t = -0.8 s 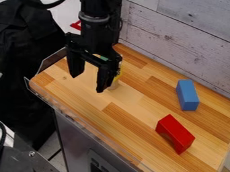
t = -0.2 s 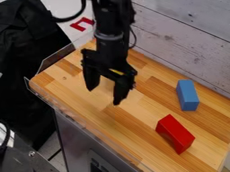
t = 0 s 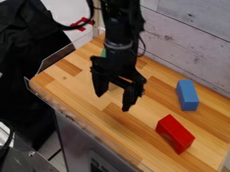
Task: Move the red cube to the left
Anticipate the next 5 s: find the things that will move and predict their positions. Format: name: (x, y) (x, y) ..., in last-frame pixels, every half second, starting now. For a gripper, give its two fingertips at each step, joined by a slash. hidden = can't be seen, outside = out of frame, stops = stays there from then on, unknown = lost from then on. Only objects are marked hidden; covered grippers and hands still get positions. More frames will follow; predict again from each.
red arch block: (175, 134) (175, 134) (175, 134) (175, 134) (175, 134) (175, 134) (175, 134) (177, 132) (172, 124) (148, 111) (130, 109)
black robot gripper: (100, 96)/(126, 110) (115, 104)/(145, 114) (130, 96)/(164, 102) (145, 102)/(176, 101) (160, 107)/(189, 100) (163, 118)/(188, 108) (163, 127)/(187, 118) (166, 129)/(185, 121) (162, 124)/(178, 116) (137, 113)/(153, 103) (119, 110)/(134, 100)

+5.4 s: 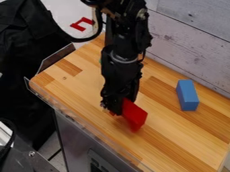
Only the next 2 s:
red arch block: (129, 113) (132, 116) (129, 118) stops
black robot gripper: (118, 115)/(132, 103) (121, 118)/(134, 107) (119, 120)/(132, 107) (118, 106)/(138, 94) (117, 91)/(144, 80)

